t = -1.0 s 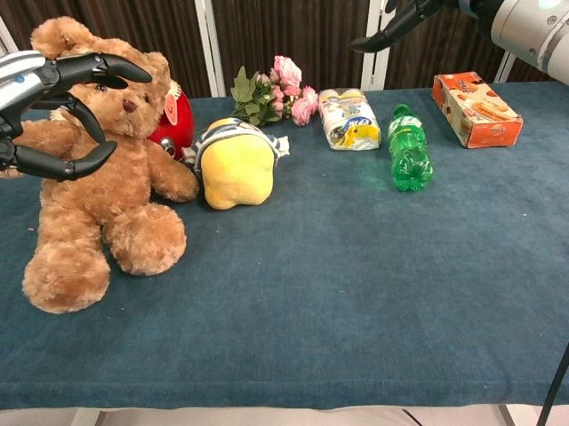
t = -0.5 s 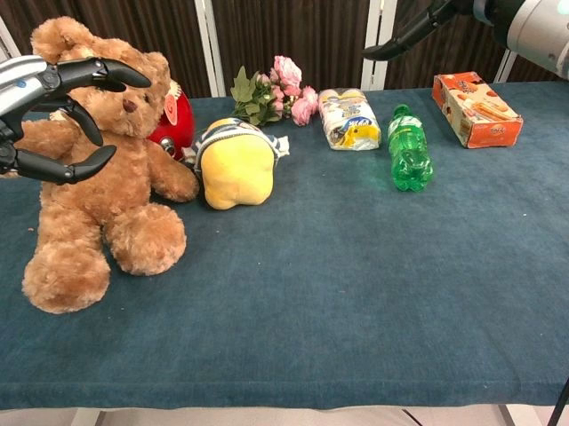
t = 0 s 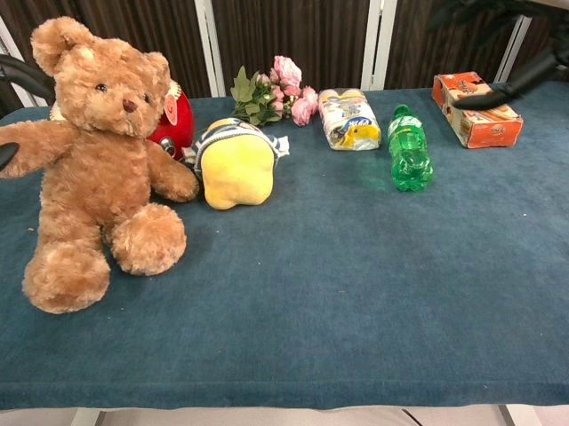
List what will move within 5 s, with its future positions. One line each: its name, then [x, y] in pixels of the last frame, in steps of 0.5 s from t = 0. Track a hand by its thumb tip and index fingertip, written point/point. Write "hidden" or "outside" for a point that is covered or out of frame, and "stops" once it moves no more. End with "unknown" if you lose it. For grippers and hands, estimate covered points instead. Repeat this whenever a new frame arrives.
left robot hand: [18, 146]/[60, 98] outside outside outside [4, 174]/[3, 130] [12, 169]/[2, 129] [5, 152]/[0, 117] [5, 153]/[0, 119] [5, 160]/[2, 121] [16, 178]/[10, 124] outside

